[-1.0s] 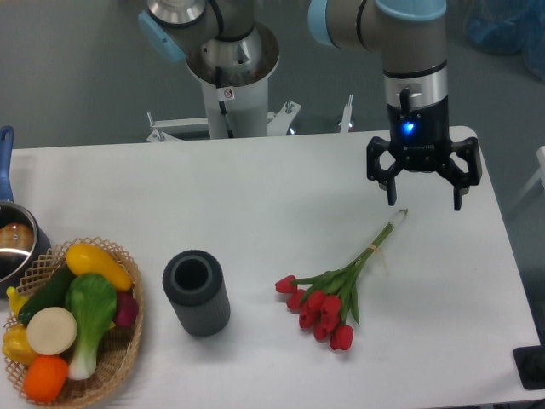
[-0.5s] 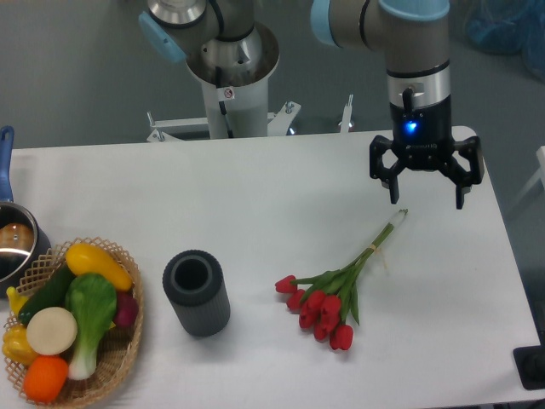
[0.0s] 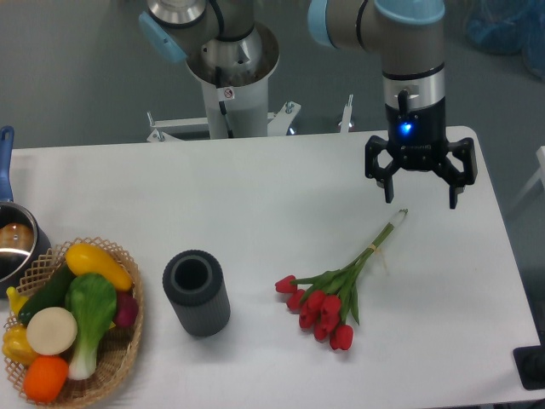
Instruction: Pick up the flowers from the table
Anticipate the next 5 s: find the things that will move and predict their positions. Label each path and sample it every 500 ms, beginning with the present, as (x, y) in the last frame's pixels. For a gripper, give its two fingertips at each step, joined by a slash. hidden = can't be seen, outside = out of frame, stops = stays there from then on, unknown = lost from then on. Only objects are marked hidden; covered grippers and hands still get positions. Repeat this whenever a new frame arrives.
bunch of red tulips: (336, 289) (336, 289) (336, 289) (336, 289) (336, 289) (336, 289) (336, 289) (336, 289) (336, 288) (340, 291) (355, 300)
gripper: (450, 204)/(392, 200) (434, 211)/(380, 203) (412, 228)/(362, 217) (399, 237)/(352, 224) (382, 249)/(344, 227) (382, 256)/(344, 234) (381, 262)/(343, 240) (374, 261)/(347, 245) (371, 262)/(350, 249) (367, 259)/(361, 256) (376, 261)/(371, 259)

